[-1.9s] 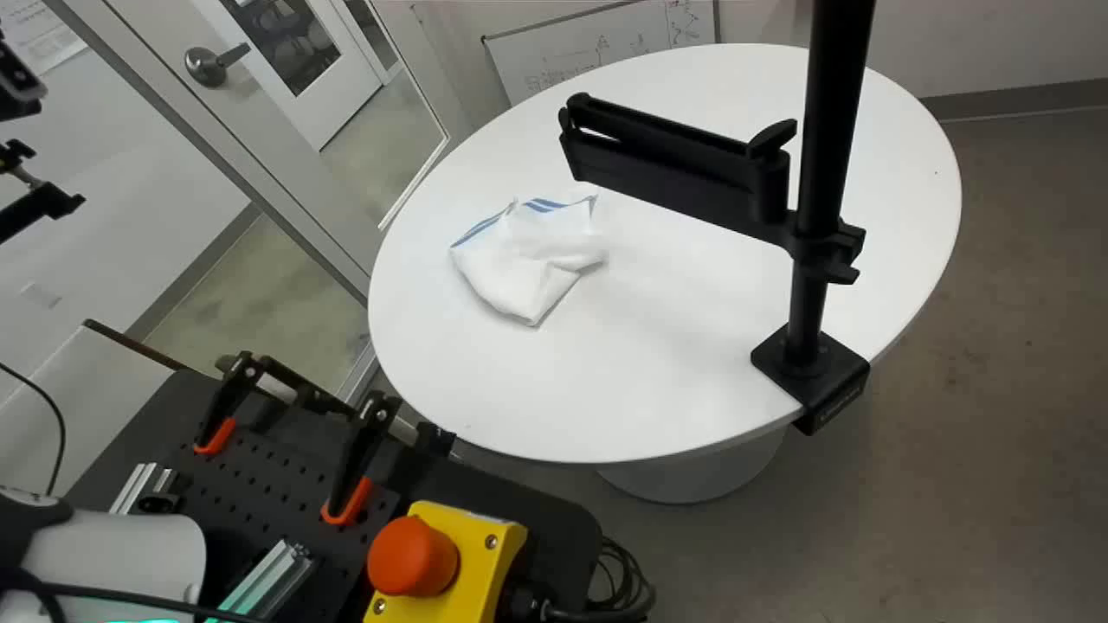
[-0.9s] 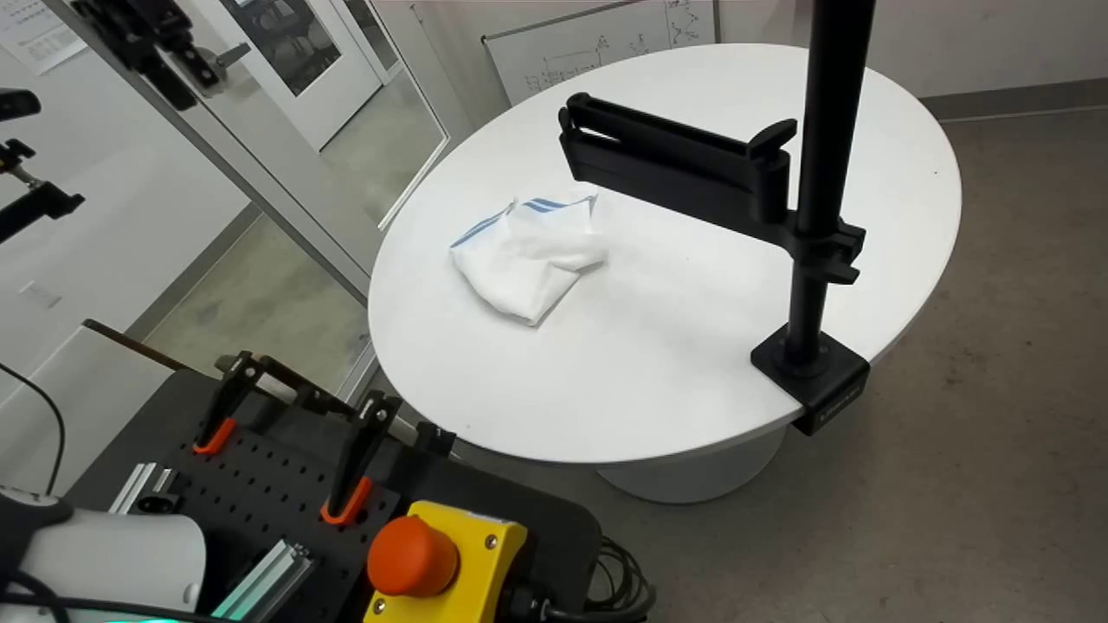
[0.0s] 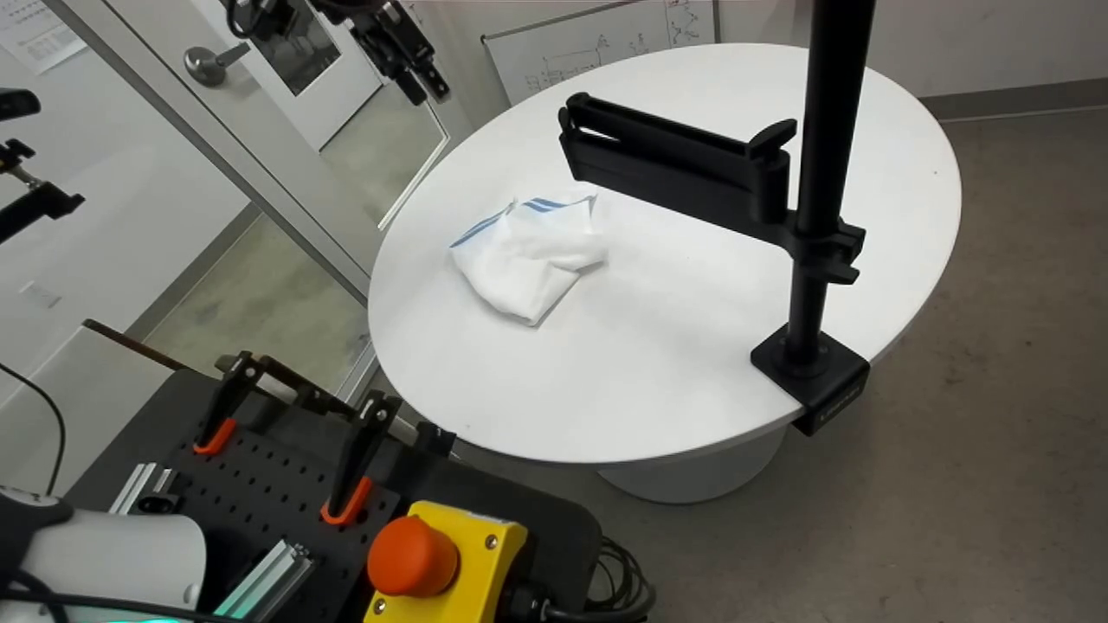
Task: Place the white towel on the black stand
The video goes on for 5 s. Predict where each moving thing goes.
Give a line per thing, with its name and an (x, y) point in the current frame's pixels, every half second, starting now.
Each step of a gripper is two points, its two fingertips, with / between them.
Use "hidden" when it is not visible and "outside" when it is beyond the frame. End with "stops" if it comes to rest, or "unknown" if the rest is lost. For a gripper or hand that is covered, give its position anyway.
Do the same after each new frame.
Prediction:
white towel with blue stripes: (528, 256) (528, 256) (528, 256) (528, 256) (528, 256) (528, 256) (522, 254) (507, 245) (456, 218) (399, 174) (364, 107)
gripper: (445, 99)/(422, 102) (503, 137)/(484, 133) (529, 169)/(513, 158) (532, 189)/(518, 176) (535, 212)/(523, 201) (537, 223)/(530, 217) (534, 215)/(533, 215) (495, 201)/(495, 200) (432, 168)/(432, 167) (366, 122)/(366, 121) (308, 20)/(308, 18)

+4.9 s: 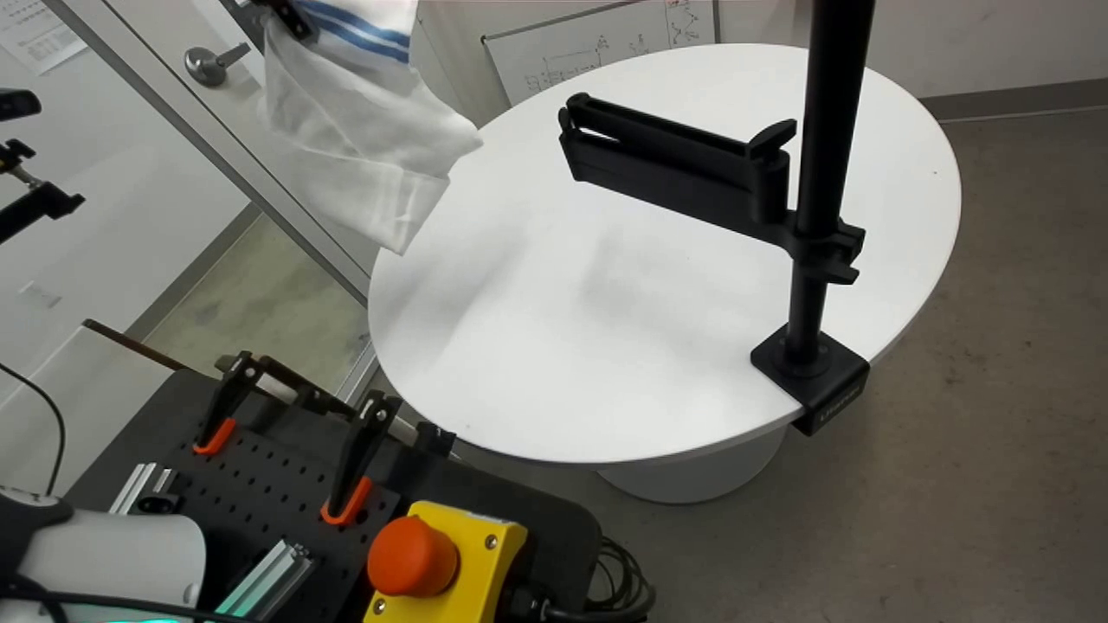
white towel with blue stripes: (362, 114) (375, 62) (415, 52) (465, 68) (530, 73) (595, 73) (624, 95) (640, 124) (656, 154) (665, 170) (666, 170)
gripper: (313, 37)/(313, 36) outside outside outside outside outside outside outside (682, 19)/(689, 10) (669, 34)/(704, 0) (604, 24)/outside

